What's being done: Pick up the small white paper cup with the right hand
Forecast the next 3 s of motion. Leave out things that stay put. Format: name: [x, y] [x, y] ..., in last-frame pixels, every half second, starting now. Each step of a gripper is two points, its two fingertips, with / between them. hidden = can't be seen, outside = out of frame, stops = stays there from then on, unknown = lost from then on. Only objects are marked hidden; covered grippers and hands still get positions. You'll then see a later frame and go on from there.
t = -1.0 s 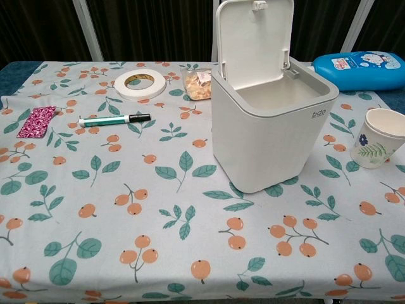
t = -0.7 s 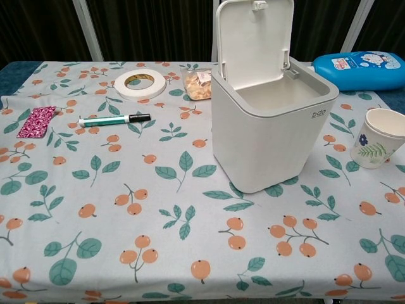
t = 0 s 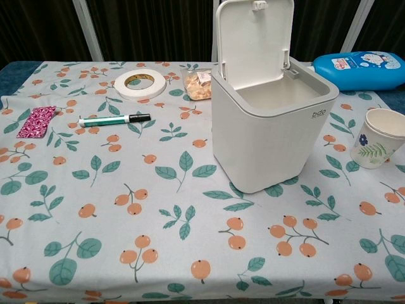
white paper cup with floral print: [380, 138] [380, 138] [380, 140] [392, 101] [362, 33] [275, 90] hidden
black robot gripper: outside [383, 159]/[354, 103] [386, 146]/[364, 120] [402, 104]/[391, 78] [390, 23]/[368, 14] [404, 74]/[340, 65] outside

